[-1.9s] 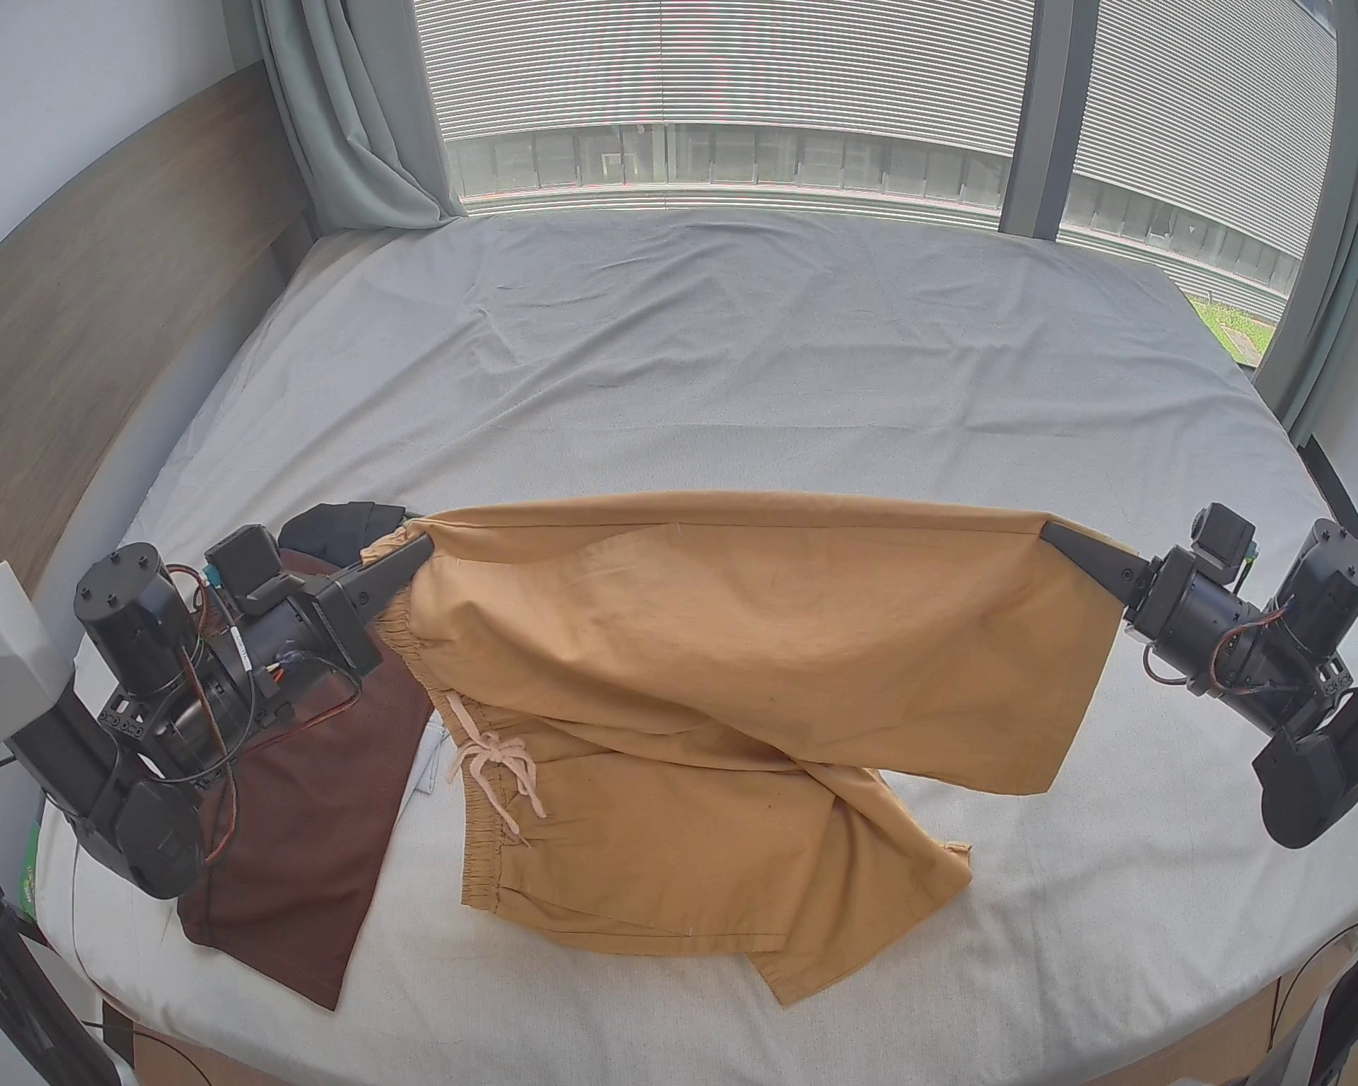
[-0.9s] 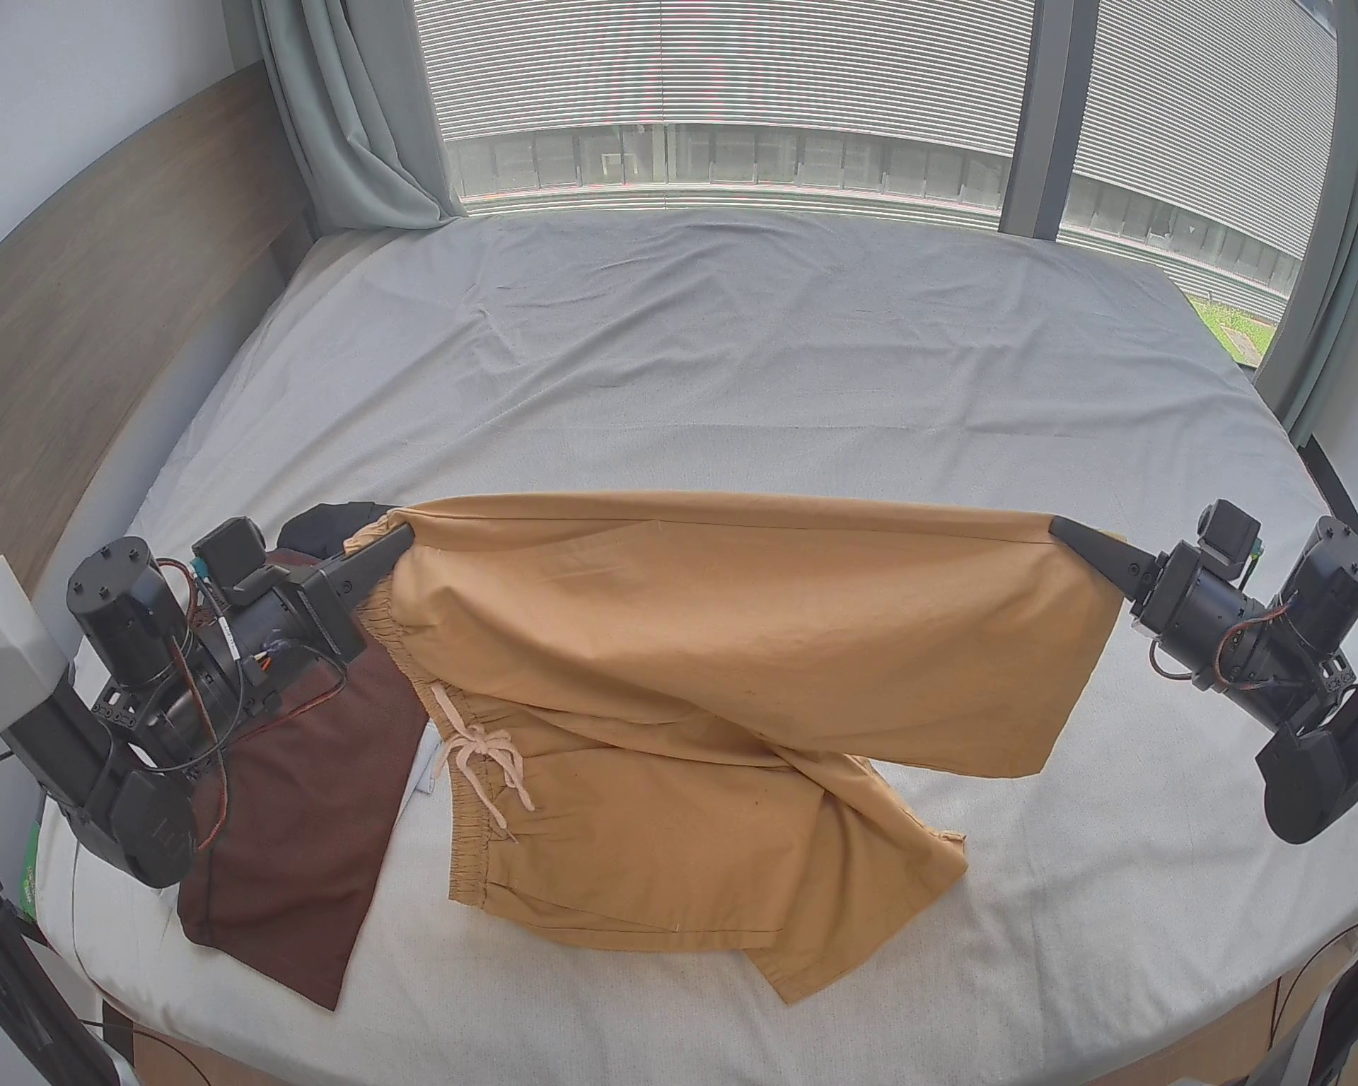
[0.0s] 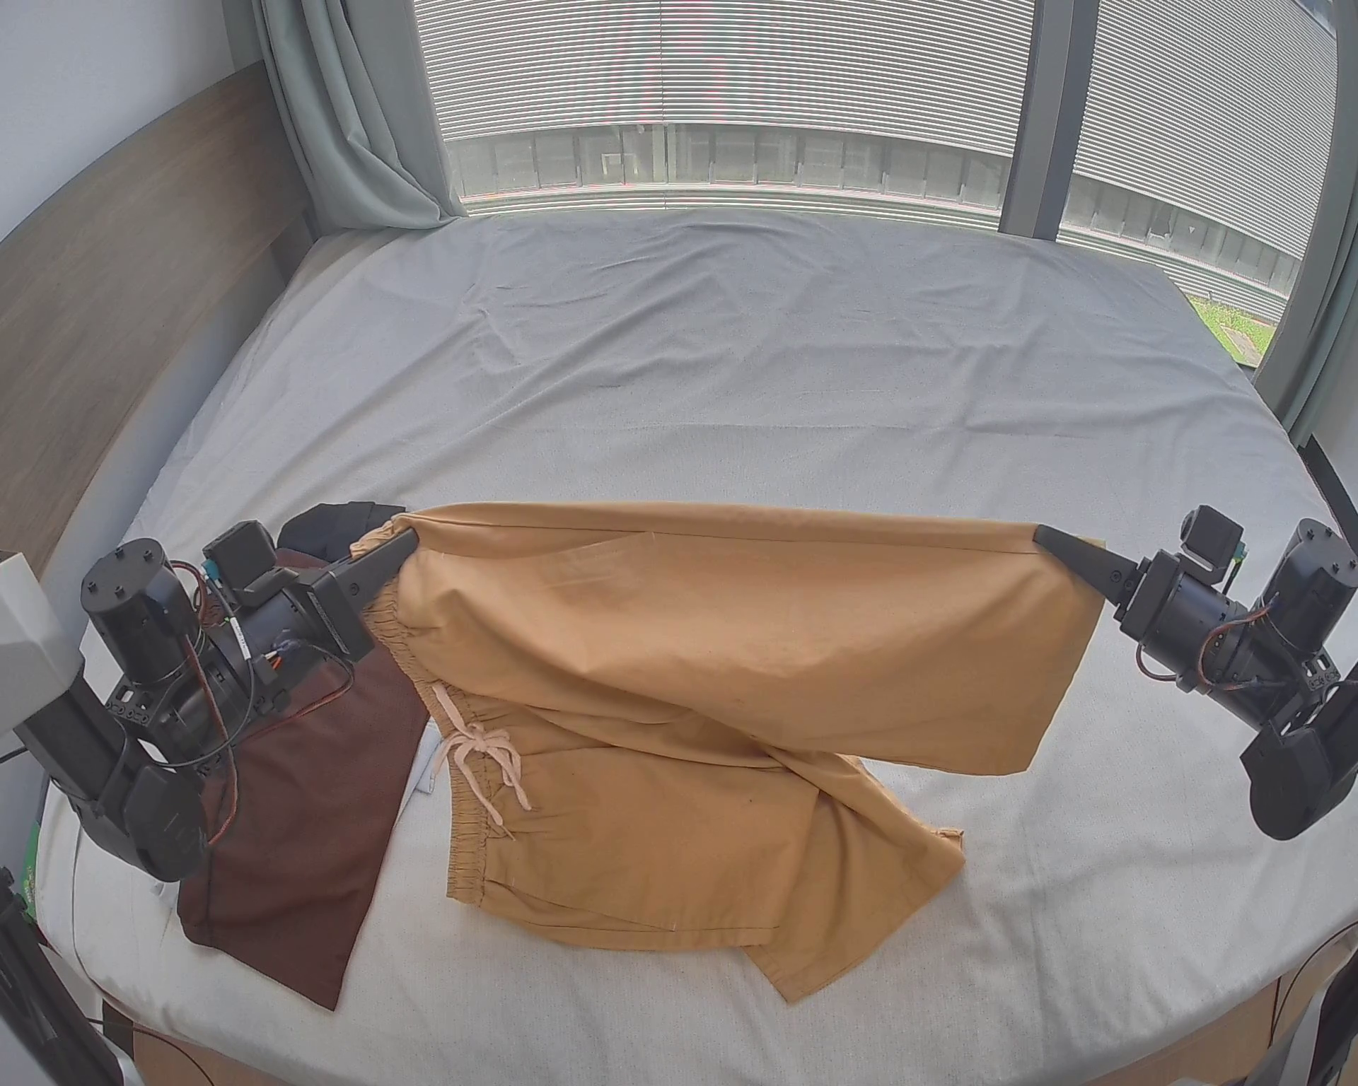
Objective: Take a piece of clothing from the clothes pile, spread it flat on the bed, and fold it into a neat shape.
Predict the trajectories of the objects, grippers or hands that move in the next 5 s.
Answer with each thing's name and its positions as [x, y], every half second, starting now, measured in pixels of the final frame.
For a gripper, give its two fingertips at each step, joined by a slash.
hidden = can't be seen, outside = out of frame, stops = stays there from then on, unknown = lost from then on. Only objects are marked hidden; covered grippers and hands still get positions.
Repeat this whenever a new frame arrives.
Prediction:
tan drawstring shorts: [713, 698] [709, 685] [707, 675] [707, 673] [707, 671] [707, 670] [707, 670] [705, 675] [705, 675] [700, 688] [694, 711]
robot's left gripper: [407, 540]/[411, 540] [420, 520]/[424, 519] [428, 502]/[432, 501] [442, 508]/[446, 507] [448, 506]/[452, 505] [458, 498]/[462, 497] [463, 496]/[467, 495] [464, 496]/[468, 495] [465, 491]/[469, 490] [454, 498]/[486, 480] [433, 530]/[486, 498]
robot's right gripper: [1040, 529]/[1041, 530] [1020, 498]/[1021, 498] [1000, 476]/[1001, 476] [981, 457]/[983, 457] [965, 450]/[966, 451] [954, 446]/[955, 447] [946, 446]/[948, 446] [940, 456]/[942, 456] [939, 448]/[940, 449] [929, 452]/[947, 455] [931, 479]/[961, 486]

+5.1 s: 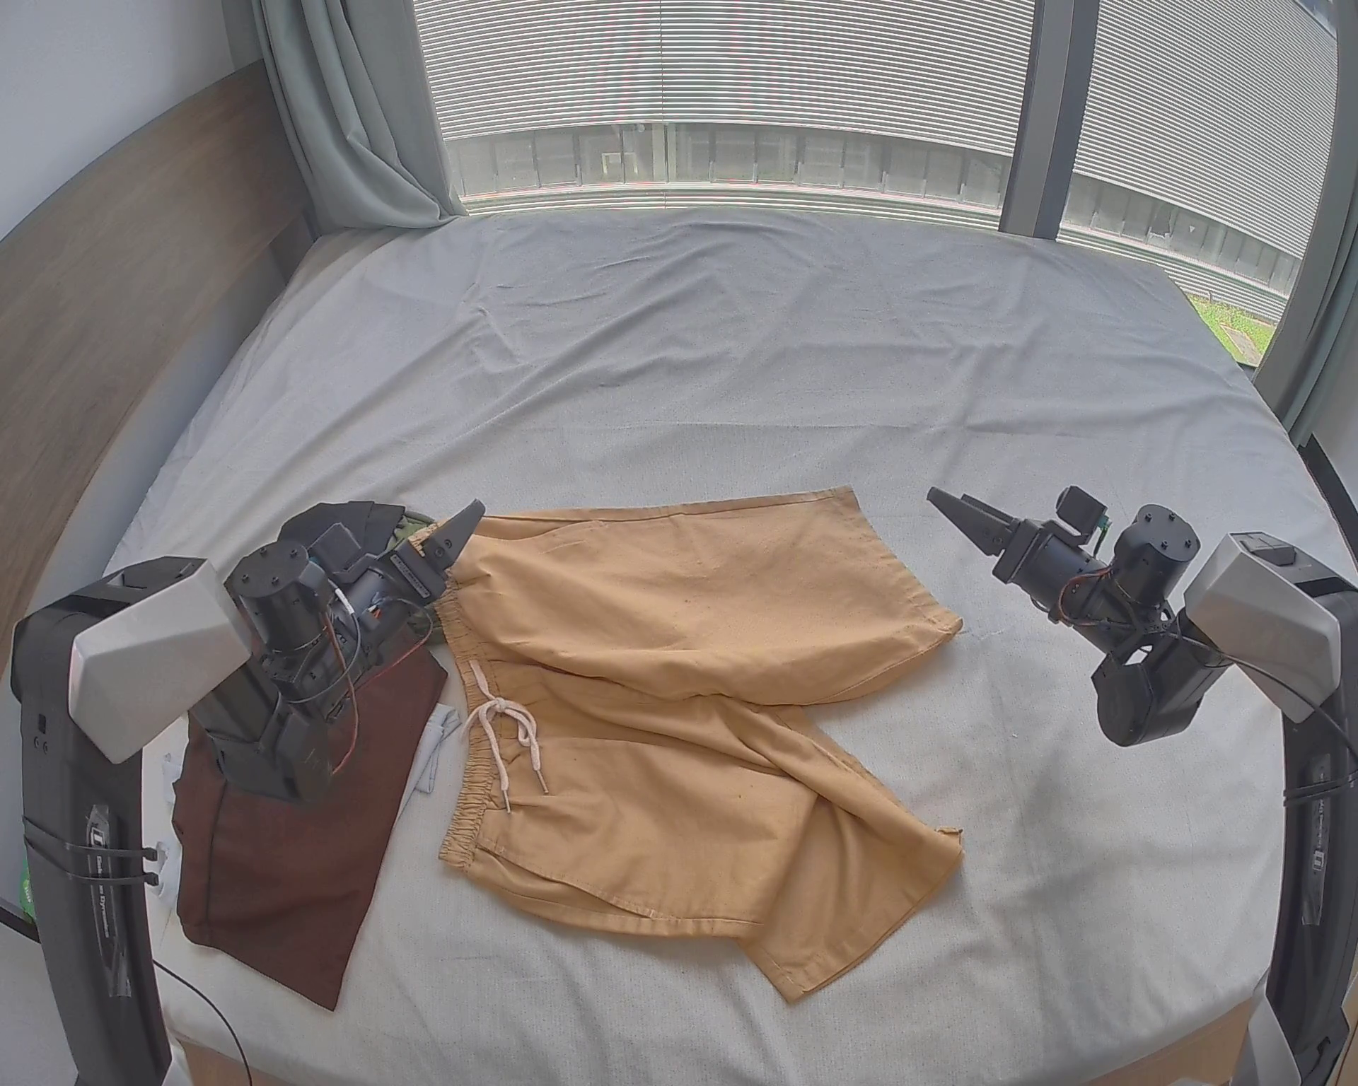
robot's left gripper: [426, 547]/[479, 514] [400, 628]/[458, 598] [381, 672]/[441, 682] [382, 703]/[444, 738] [396, 746]/[455, 781] stops
robot's right gripper: [934, 494]/[965, 500] [957, 566]/[990, 571] [992, 638]/[1022, 640] [977, 691]/[1012, 688] [971, 761]/[1009, 760] [958, 820]/[999, 825] [944, 840]/[986, 847] [920, 843]/[960, 862] [902, 815]/[940, 844] [917, 770]/[951, 805] [933, 794]/[950, 808]

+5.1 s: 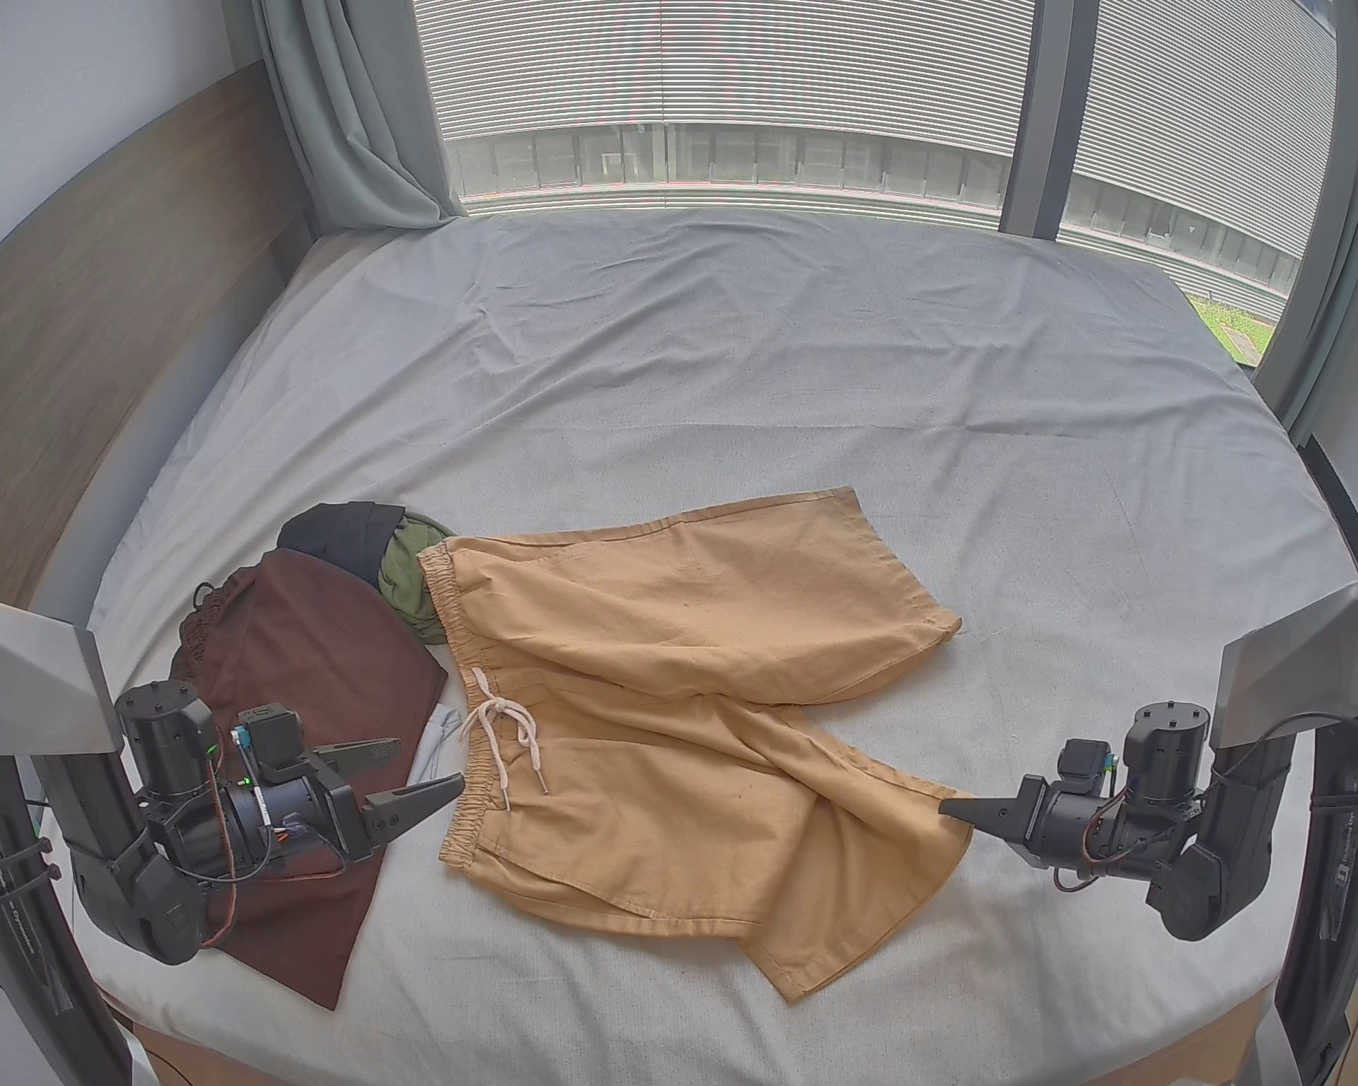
robot's right gripper: [943, 801]/[948, 806] [953, 757]/[955, 759] [963, 701]/[965, 703] [961, 674]/[963, 675] [953, 651]/[955, 653] [943, 649]/[964, 662] [947, 682]/[991, 700] [944, 802]/[993, 801] [938, 859]/[987, 849] [919, 890]/[968, 881] [900, 892]/[946, 883]

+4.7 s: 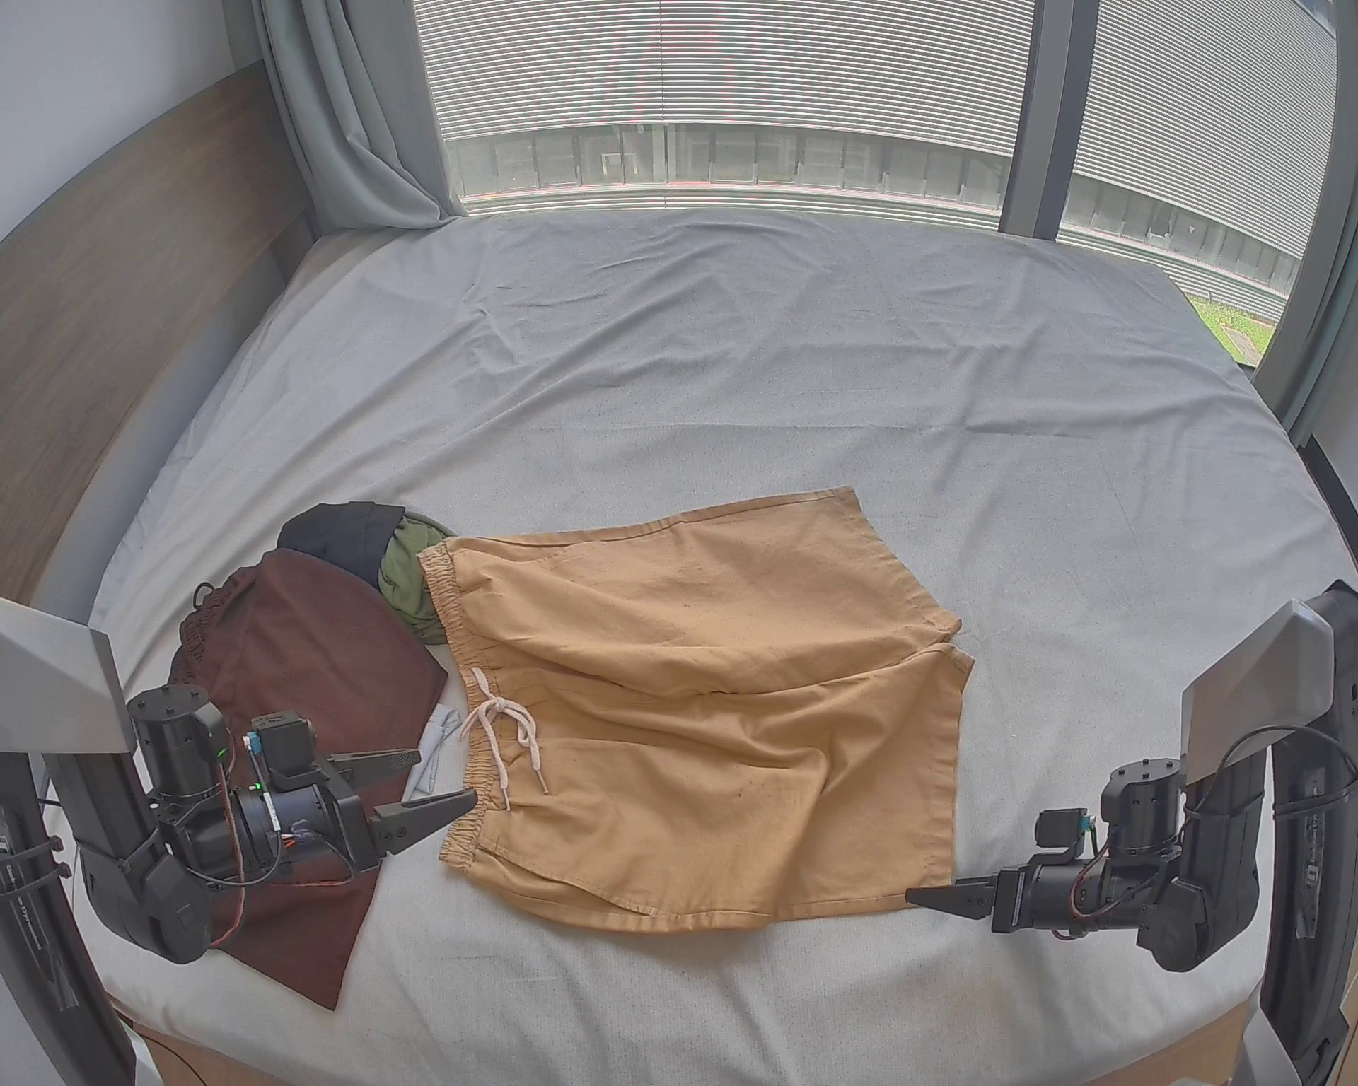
tan drawstring shorts: [702, 713] [702, 713] [702, 713] [702, 713] [702, 713] [702, 713] [702, 713] [702, 713] [703, 714] [708, 726] [710, 743]
robot's left gripper: [419, 758]/[473, 798] [420, 757]/[473, 798] [420, 758]/[473, 799] [423, 791]/[468, 822] [424, 820]/[468, 842] [429, 839]/[473, 856] [441, 858]/[482, 859] [455, 853]/[500, 852] [479, 850]/[484, 850] [478, 886]/[482, 887] [465, 904]/[469, 904]
robot's right gripper: [909, 892]/[958, 883] [897, 889]/[944, 880] [919, 882]/[922, 881] [919, 884]/[922, 883] [920, 884]/[923, 884] [920, 884]/[923, 883] [921, 883]/[923, 883] [921, 883]/[924, 883] [922, 885]/[925, 885] [942, 896]/[945, 895] [963, 923]/[966, 922]

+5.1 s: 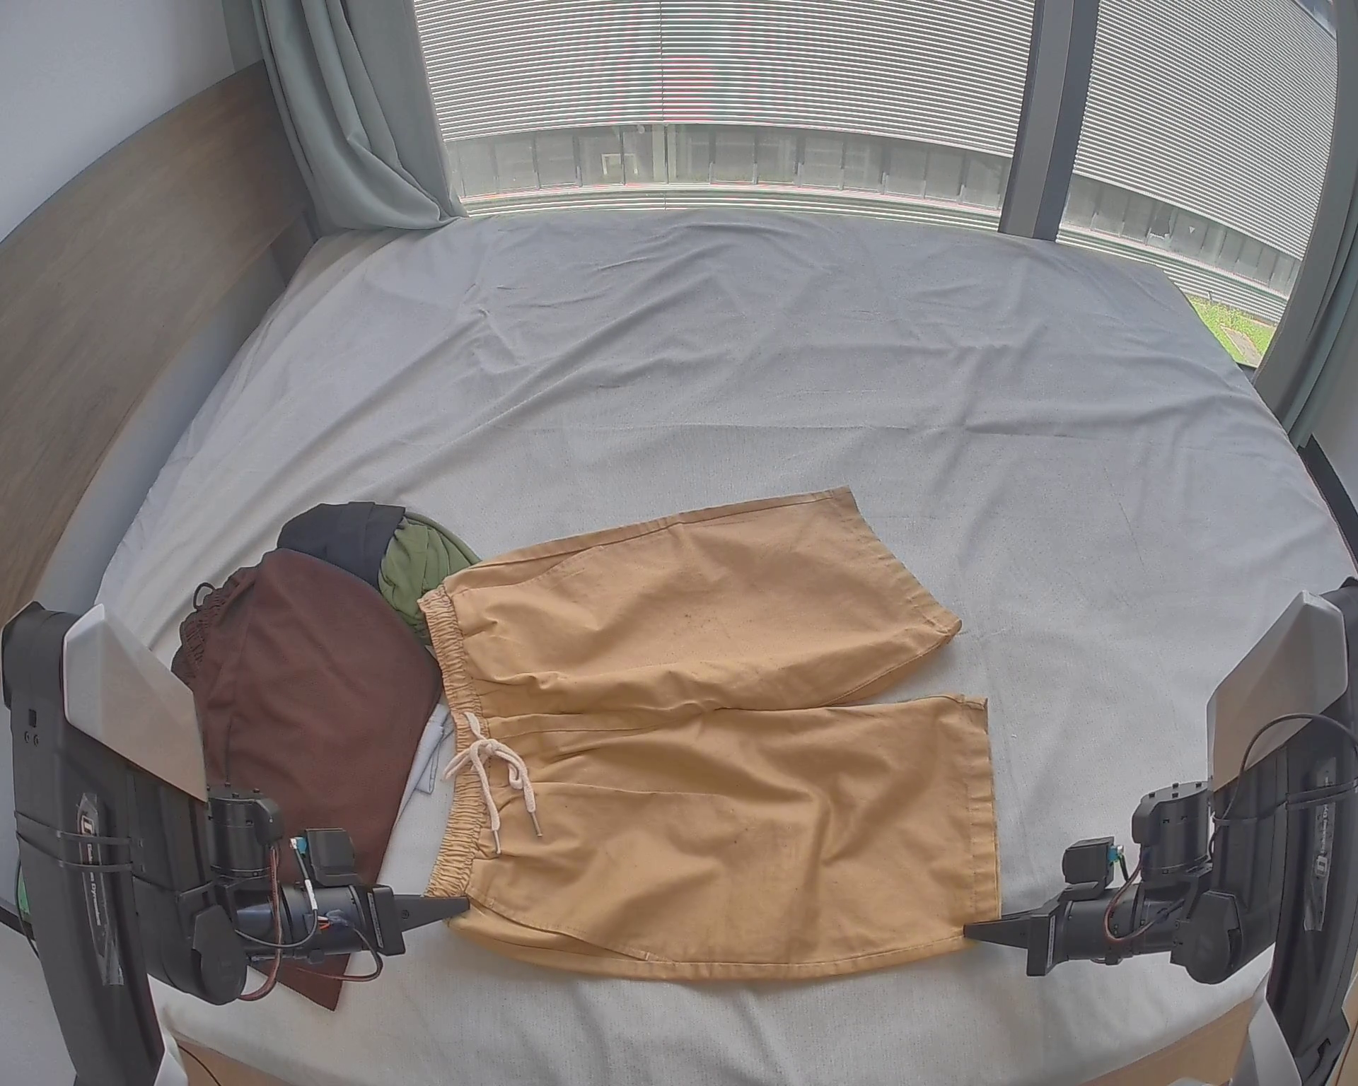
robot's left gripper: [462, 907]/[466, 908] [450, 926]/[454, 927] [451, 924]/[455, 925] [434, 910]/[482, 931] [435, 917]/[486, 941] [456, 923]/[460, 925] [458, 923]/[462, 925] [459, 908]/[463, 911] [458, 926]/[461, 929] [452, 950]/[455, 954] [449, 959]/[452, 962]
robot's right gripper: [966, 927]/[969, 925] [980, 931]/[983, 929] [981, 934]/[985, 931] [953, 948]/[1003, 914] [952, 949]/[1002, 914] [951, 951]/[999, 916] [951, 957]/[986, 930] [969, 942]/[971, 940] [971, 942]/[973, 940] [973, 942]/[975, 940] [986, 935]/[989, 932]

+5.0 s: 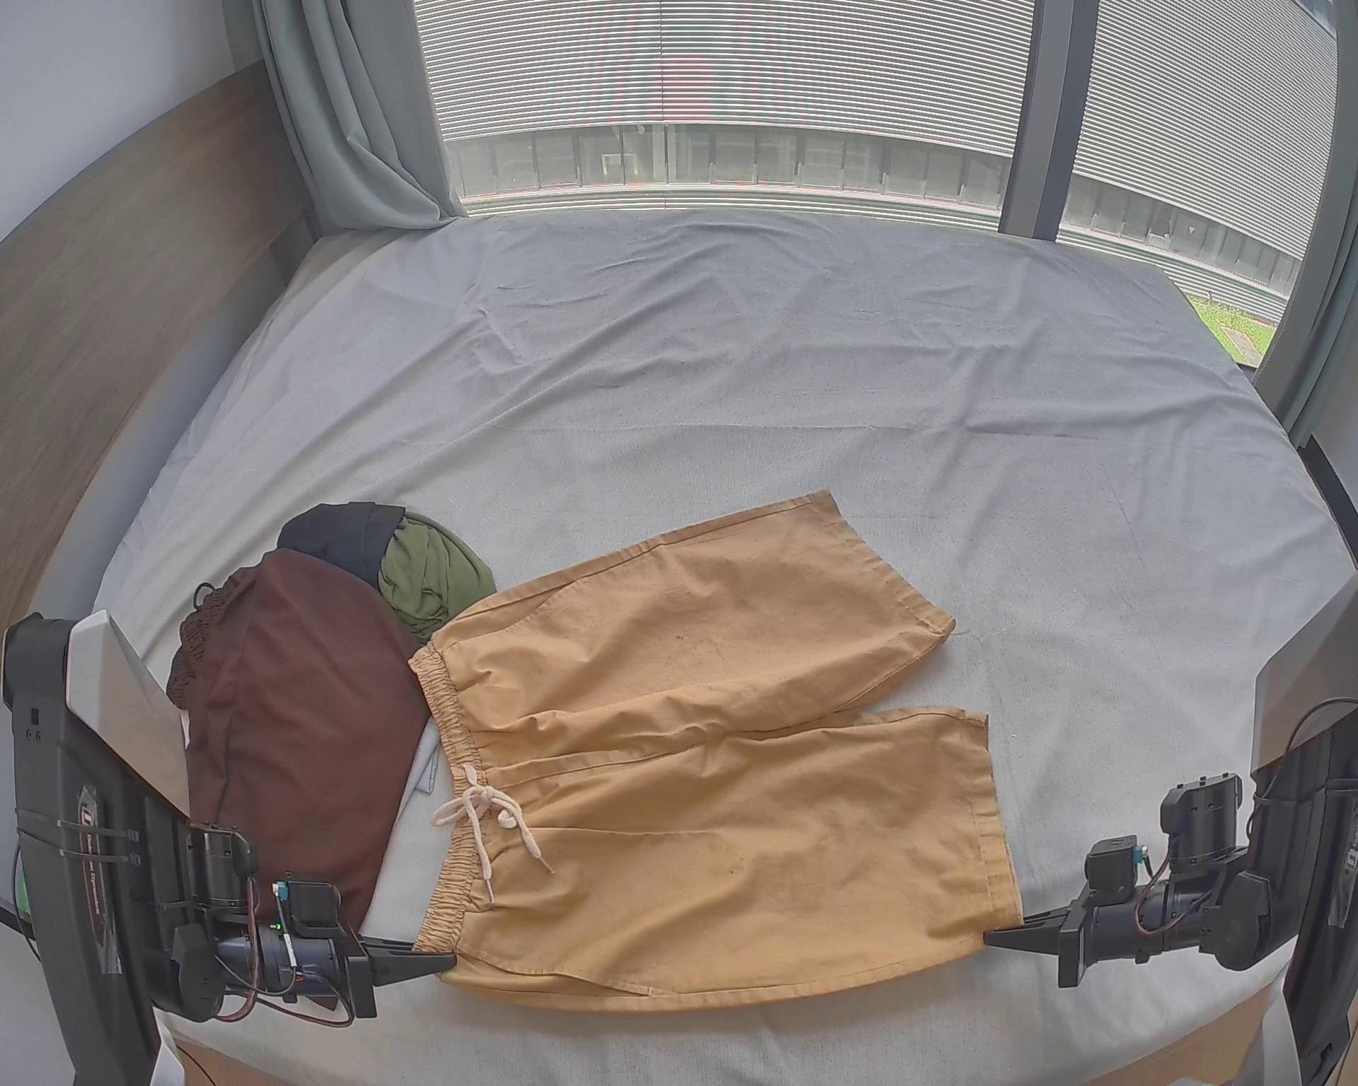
tan drawstring shorts: [709, 768] [707, 759] [705, 738] [702, 723] [702, 708] [702, 694] [700, 683] [698, 677] [710, 670] [724, 660] [716, 649]
robot's left gripper: [449, 959]/[452, 962] [451, 939]/[454, 943] [450, 867]/[453, 870] [445, 834]/[447, 837] [439, 809]/[442, 811] [430, 779]/[433, 780] [427, 774]/[430, 775] [423, 770]/[426, 771] [415, 754]/[418, 755] [407, 733]/[410, 734] [403, 707]/[406, 706]
robot's right gripper: [986, 935]/[989, 932] [991, 895]/[993, 892] [992, 826]/[994, 823] [1002, 792]/[1004, 789] [1016, 772]/[1017, 769] [1032, 768]/[1033, 765] [1038, 738]/[1040, 735] [1025, 687]/[1026, 684] [999, 619]/[1000, 618] [991, 553]/[992, 552] [970, 505]/[971, 505]

